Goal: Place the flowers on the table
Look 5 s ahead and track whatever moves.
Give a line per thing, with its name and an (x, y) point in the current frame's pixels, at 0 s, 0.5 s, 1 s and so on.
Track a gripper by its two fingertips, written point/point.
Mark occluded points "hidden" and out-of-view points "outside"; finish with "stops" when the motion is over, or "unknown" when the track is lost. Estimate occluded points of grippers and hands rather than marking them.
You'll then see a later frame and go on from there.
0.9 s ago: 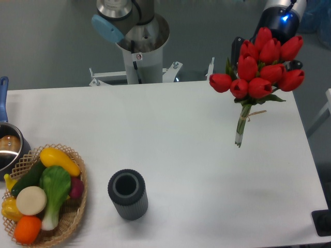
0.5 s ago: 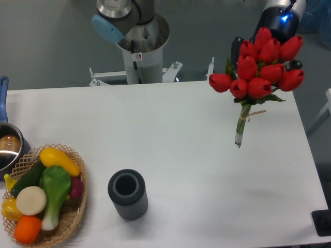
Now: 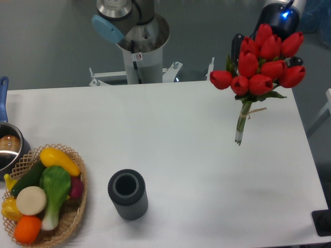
red tulip bouquet: (259, 73) (259, 70) (250, 80) (224, 104) (208, 132) (206, 147) (203, 157) (199, 165) (197, 171) (195, 177) (195, 179)
gripper: (262, 99)/(239, 90) (262, 97)/(238, 88) (265, 93)/(243, 89) (236, 114)/(215, 110) (217, 139)/(198, 135) (224, 145)/(206, 142) (215, 155)/(198, 151) (211, 162)/(196, 159) (207, 167)/(192, 163) (202, 170)/(187, 165) (210, 171)/(184, 163)

